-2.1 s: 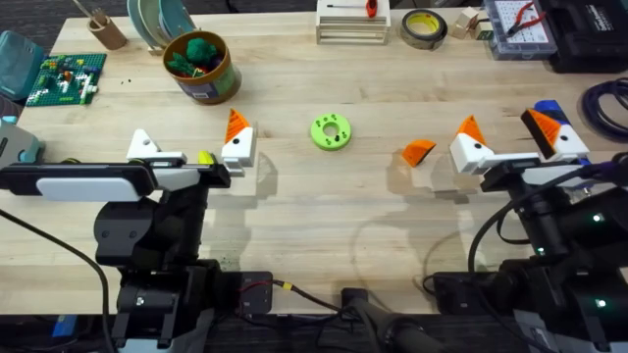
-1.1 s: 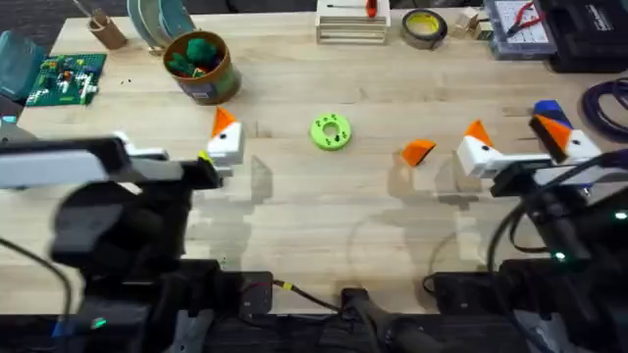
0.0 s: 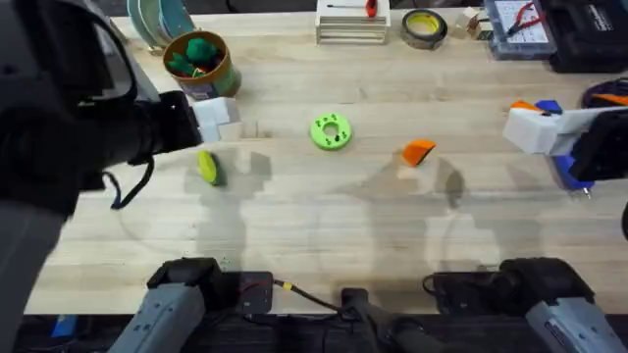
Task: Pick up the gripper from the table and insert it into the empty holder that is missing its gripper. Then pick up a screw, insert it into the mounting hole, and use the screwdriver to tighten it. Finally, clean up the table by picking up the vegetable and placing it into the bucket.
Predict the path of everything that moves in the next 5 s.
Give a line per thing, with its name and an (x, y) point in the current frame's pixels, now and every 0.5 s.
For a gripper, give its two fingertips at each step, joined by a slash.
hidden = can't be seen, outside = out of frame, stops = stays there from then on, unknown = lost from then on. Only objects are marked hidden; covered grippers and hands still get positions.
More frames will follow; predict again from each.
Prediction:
left gripper: (132, 127)/(228, 113) (157, 172)/(238, 137) (184, 180)/(236, 155) (176, 152)/(224, 140) (151, 110)/(226, 97) (156, 96)/(233, 79) (161, 81)/(239, 60) (164, 83)/(243, 64) (165, 84)/(244, 66) (157, 59)/(243, 40) (153, 18)/(258, 17)

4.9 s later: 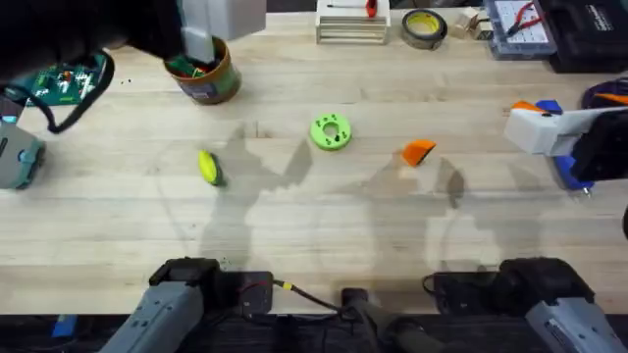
left gripper: (157, 20)/(257, 12) (135, 14)/(264, 40) (161, 81)/(273, 98) (170, 100)/(275, 116) (180, 109)/(278, 122) (189, 117)/(280, 128) (193, 121)/(282, 130) (196, 121)/(284, 133) (220, 125)/(302, 153) (264, 142)/(329, 203) (270, 147)/(332, 211)

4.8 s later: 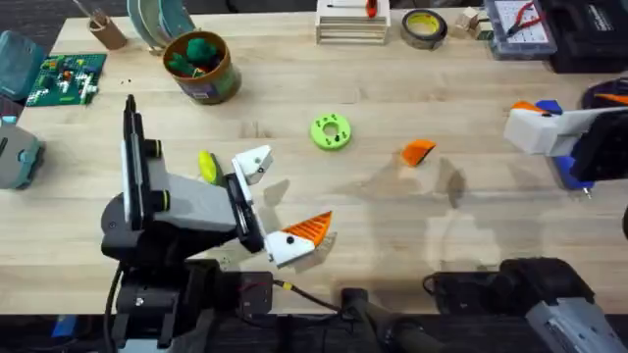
orange gripper fingertip: (418, 152) (418, 152) (418, 152) (418, 152) (418, 152) hidden hidden hidden (418, 152) (420, 147) (440, 115)
right gripper: (518, 101)/(595, 95) (518, 101)/(595, 95) (512, 96)/(590, 86) (477, 112)/(541, 103) (448, 128)/(502, 118) (430, 143)/(477, 130) (411, 158)/(453, 142) (400, 166)/(437, 149) (401, 165)/(432, 150) (410, 154)/(423, 148) (434, 118)/(445, 117)

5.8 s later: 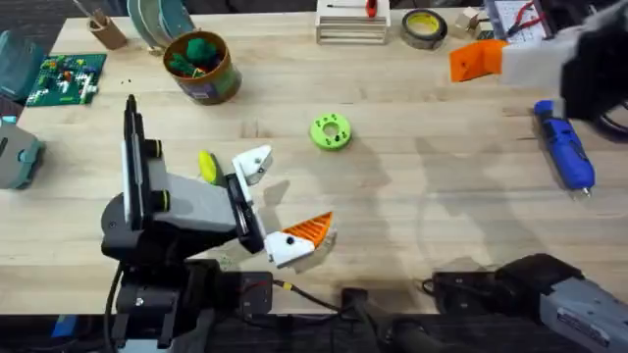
orange gripper fingertip: (472, 64) (416, 88) (354, 116) (324, 144) (300, 159) (289, 161) (286, 158) (279, 156) (271, 154) (261, 153) (258, 153)
left gripper: (270, 147)/(332, 211) (270, 147)/(332, 211) (269, 146)/(332, 211) (269, 145)/(332, 212) (269, 145)/(332, 212) (268, 145)/(332, 212) (267, 143)/(331, 210) (262, 140)/(328, 203) (257, 137)/(326, 196) (254, 135)/(324, 193) (252, 135)/(323, 190)
right gripper: (473, 59)/(479, 68) (420, 83)/(425, 93) (361, 109)/(364, 119) (330, 133)/(334, 144) (306, 146)/(312, 157) (295, 147)/(300, 159) (292, 144)/(298, 156) (284, 142)/(291, 155) (274, 140)/(281, 153) (261, 141)/(269, 154) (255, 142)/(263, 155)

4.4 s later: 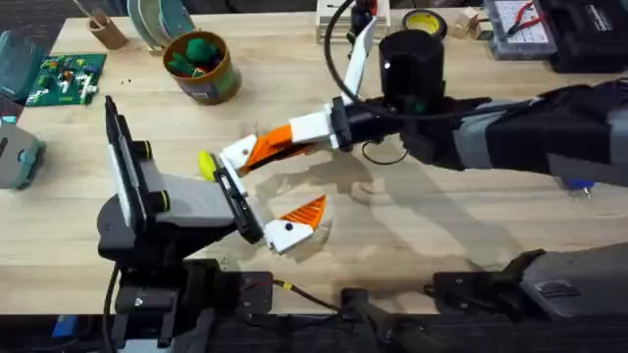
orange gripper fingertip: (262, 153) (258, 153) (260, 154) (261, 154) (262, 155) (266, 157) (277, 168) (283, 174) stops
left gripper: (255, 135)/(325, 194) (251, 134)/(323, 189) (254, 135)/(324, 193) (255, 136)/(324, 194) (256, 137)/(325, 196) (260, 139)/(327, 201) (293, 160)/(331, 221) (314, 174)/(334, 232) stops
right gripper: (263, 141)/(271, 154) (255, 142)/(263, 155) (255, 142)/(263, 155) (256, 143)/(263, 155) (256, 143)/(264, 156) (257, 146)/(265, 159) (260, 154)/(273, 167) (277, 127)/(292, 141) (309, 83)/(330, 97) (321, 84)/(349, 93) (319, 112)/(347, 113)

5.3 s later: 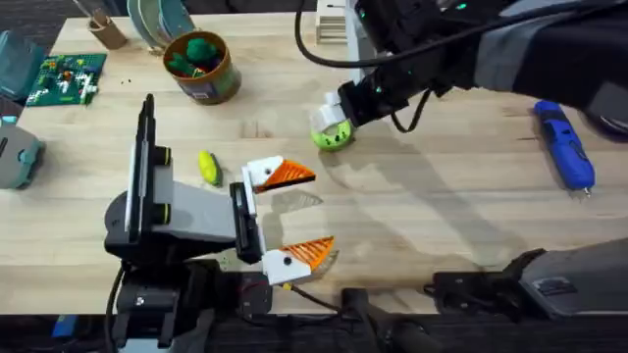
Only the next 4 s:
right gripper: (317, 129)/(346, 126) (318, 136)/(343, 129) (319, 139)/(340, 131) (321, 140)/(336, 133) (323, 140)/(332, 134) stops

